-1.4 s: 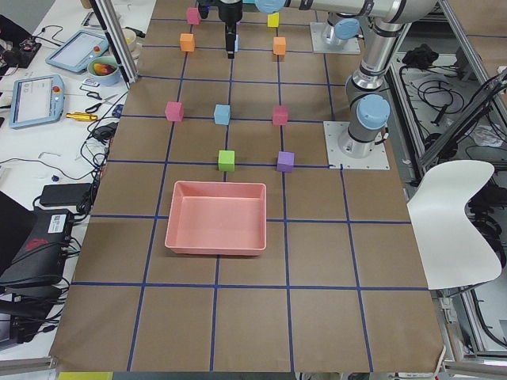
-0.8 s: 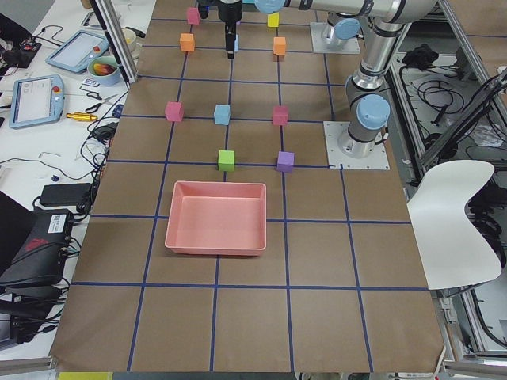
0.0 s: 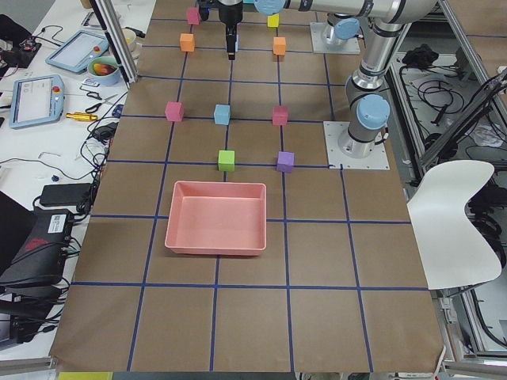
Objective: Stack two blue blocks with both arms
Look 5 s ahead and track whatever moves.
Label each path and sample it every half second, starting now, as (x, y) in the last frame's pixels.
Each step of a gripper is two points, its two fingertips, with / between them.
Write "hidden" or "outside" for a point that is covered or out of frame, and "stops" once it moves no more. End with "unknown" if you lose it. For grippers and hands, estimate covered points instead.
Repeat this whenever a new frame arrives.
light blue block: (223, 115) (223, 115) (223, 115) (223, 115) (223, 115) (223, 115) (220, 113) (216, 110) (212, 107) (205, 97) (199, 82)
light blue block: (232, 44) (232, 44) hidden hidden hidden (215, 42) hidden hidden hidden hidden (204, 75)
left gripper: (231, 60)/(232, 51) (227, 74)/(227, 64) (220, 92)/(221, 81) (215, 108)/(216, 97) (217, 114)/(217, 103) (218, 120)/(219, 108) (216, 120)/(217, 109) (213, 116)/(213, 106) (209, 112)/(210, 103) (202, 102)/(203, 93) (196, 86)/(196, 78)
right gripper: outside (227, 22)/(227, 14) (227, 31)/(228, 23) (226, 42)/(227, 33) (220, 43)/(221, 35) (214, 45)/(215, 38) (210, 50)/(211, 43) (207, 58)/(208, 51) (204, 66)/(205, 58) (203, 74)/(203, 66) (202, 76)/(203, 67)

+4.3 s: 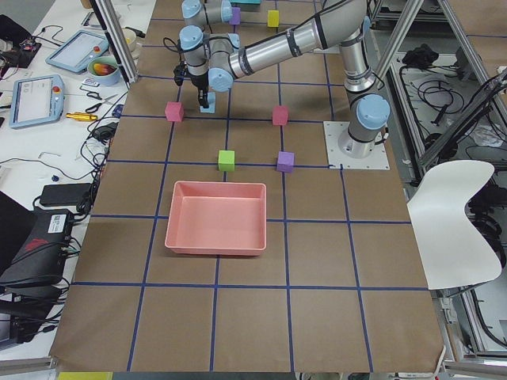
light blue block: (208, 103) (201, 87) (202, 74) (204, 66) stops
left gripper: (204, 108)/(205, 98) (198, 92)/(199, 83) (199, 79)/(200, 71) (202, 72)/(203, 63) (202, 71)/(203, 61) (202, 69)/(203, 60) (201, 68)/(201, 58) (207, 66)/(208, 57) (221, 64)/(222, 54) (235, 61)/(236, 52) (234, 61)/(235, 51)
right gripper: (203, 73)/(204, 65) (202, 75)/(203, 67) (201, 64)/(202, 55) (201, 49)/(202, 41) (204, 43)/(205, 34) (206, 36)/(207, 28) (209, 31)/(210, 23) outside outside outside outside

